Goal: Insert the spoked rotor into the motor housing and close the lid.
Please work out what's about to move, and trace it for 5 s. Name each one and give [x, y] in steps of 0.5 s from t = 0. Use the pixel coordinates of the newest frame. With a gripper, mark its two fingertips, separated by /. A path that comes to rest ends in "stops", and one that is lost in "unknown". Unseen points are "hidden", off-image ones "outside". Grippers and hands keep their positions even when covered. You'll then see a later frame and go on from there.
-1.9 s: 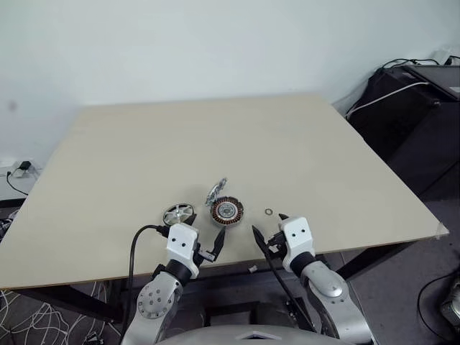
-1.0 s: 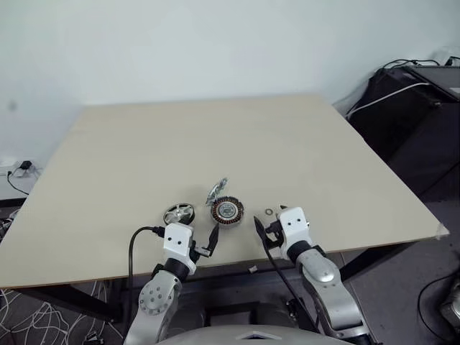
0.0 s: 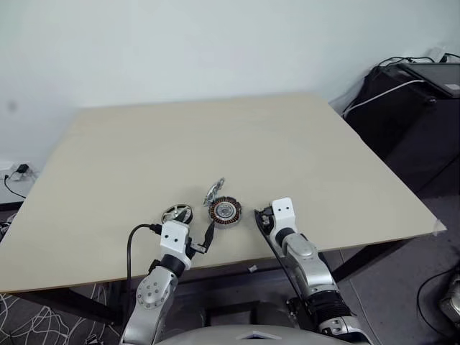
right gripper: [255, 210]/[272, 207] [255, 200]/[264, 197] [238, 201]/[243, 198] [223, 207]/[227, 205] [220, 209]/[223, 207] [220, 202]/[225, 198] [216, 203]/[221, 200] [213, 207]/[217, 204] [211, 208]/[215, 205] [217, 206]/[221, 203] [223, 204]/[227, 201]

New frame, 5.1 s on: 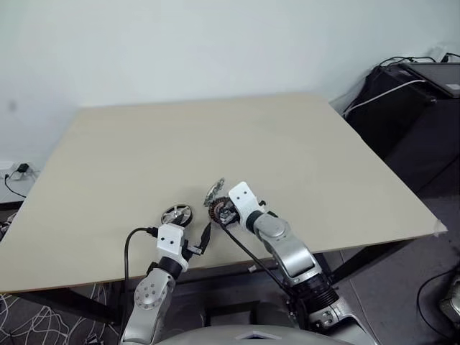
left gripper: [183, 213]/[211, 222] [183, 214]/[211, 222] [183, 215]/[211, 223] [184, 216]/[211, 223] [183, 215]/[210, 223] [179, 215]/[207, 220] [170, 218]/[199, 216] [181, 224]/[189, 216] [177, 230]/[180, 224] [173, 223]/[175, 215] [175, 220]/[177, 214]
right gripper: [224, 203]/[228, 201] [219, 206]/[223, 203] [217, 204]/[221, 201] [225, 208]/[229, 205] [225, 205]/[230, 201] [224, 207]/[228, 203] [226, 195]/[229, 192] [237, 201]/[240, 199] stops

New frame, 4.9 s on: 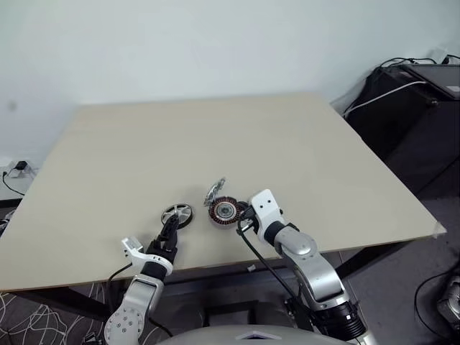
spoked metal rotor: [177, 217] [179, 213] [201, 202] [222, 191] [236, 200] [226, 205] [226, 208] stops
left gripper: [175, 219]/[177, 213] [174, 221]/[175, 216] [193, 210]/[195, 206] [212, 200]/[214, 195] [226, 208]/[229, 203] [217, 211]/[219, 207] [219, 213]/[221, 209] [219, 213]/[221, 209] [215, 212]/[220, 198] [208, 215]/[214, 202] [204, 213]/[216, 212]
right gripper: [236, 203]/[239, 201] [236, 203]/[239, 201] [240, 202]/[243, 200] [244, 201]/[247, 199] [246, 203]/[248, 201] [252, 210]/[254, 208] [254, 212]/[257, 210] [254, 212]/[256, 210] [253, 212]/[255, 210] [249, 211]/[252, 208] [241, 202]/[243, 200]

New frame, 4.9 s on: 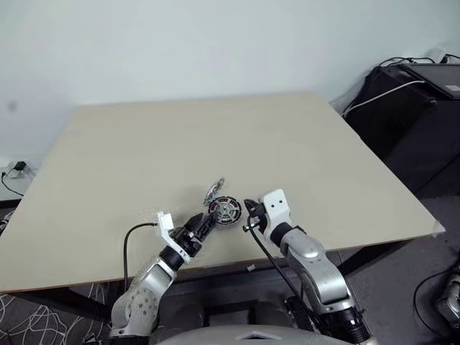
spoked metal rotor: [225, 210] [225, 210] [225, 210] [225, 211] [226, 212] [226, 212] [226, 212] [226, 212] [226, 212] [234, 205] [234, 205]
gray hinged motor lid: [215, 192] [215, 192] [215, 192] [215, 192] [217, 193] [218, 193] [218, 193] [216, 194] [217, 193] [240, 186] [251, 187]
right gripper: [244, 201]/[246, 199] [230, 205]/[233, 202] [227, 206]/[230, 202] [228, 211]/[232, 203] [226, 222]/[231, 203] [223, 228]/[230, 200] [225, 228]/[231, 201] [224, 228]/[231, 201] [223, 227]/[231, 200] [227, 219]/[237, 193] [225, 217]/[238, 193]

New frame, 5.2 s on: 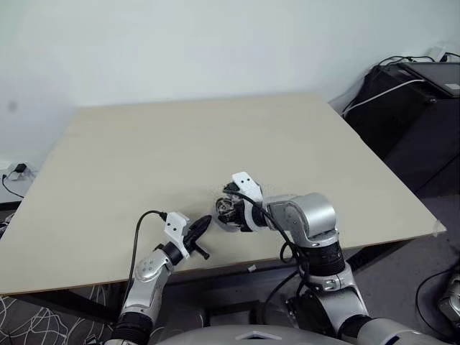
spoked metal rotor: [231, 208] [226, 211] [221, 212] [220, 214] [220, 214] [223, 214] [224, 213] [229, 212] [237, 210] [245, 213] [237, 214]
motor housing with copper coils: [230, 214] [226, 213] [221, 214] [220, 216] [220, 216] [223, 216] [224, 216] [229, 214] [236, 213] [241, 217] [235, 217]
gray hinged motor lid: [249, 190] [243, 190] [234, 188] [227, 191] [227, 193] [230, 193] [231, 193] [239, 194] [250, 195] hidden hidden
left gripper: [210, 215]/[212, 216] [208, 215]/[211, 216] [203, 212]/[205, 213] [201, 211]/[204, 212] [202, 212]/[204, 213] [204, 213]/[206, 214] stops
right gripper: [221, 219]/[236, 196] [216, 219]/[233, 197] [211, 221]/[227, 199] [213, 223]/[222, 194] [225, 231]/[231, 201] [224, 238]/[228, 203] [222, 232]/[227, 202] [225, 227]/[233, 199] [231, 225]/[242, 198] [235, 226]/[249, 202] [227, 226]/[242, 201]

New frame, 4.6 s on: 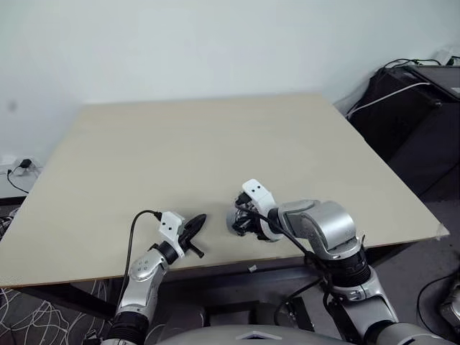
spoked metal rotor: [245, 214] [236, 214] [227, 214] [224, 215] stops
motor housing with copper coils: [241, 218] [233, 217] [226, 217] stops
gray hinged motor lid: hidden hidden [245, 196] hidden hidden [237, 201] [237, 201] [237, 201] [233, 203] [224, 211] [225, 212]
left gripper: [205, 213]/[207, 215] [204, 215]/[206, 216] [201, 218]/[204, 219] [192, 225]/[194, 226] [187, 232]/[189, 234] [192, 235]/[194, 237] [193, 231]/[195, 232] [192, 226]/[194, 227] [192, 217]/[194, 219] stops
right gripper: [235, 227]/[249, 203] [225, 225]/[240, 201] [213, 221]/[227, 200] [193, 209]/[198, 199] [196, 186]/[196, 183] [253, 166]/[256, 163] [264, 198]/[267, 195] [240, 200]/[243, 197] [234, 203]/[236, 201] [224, 212]/[226, 209] [221, 213]/[229, 203]

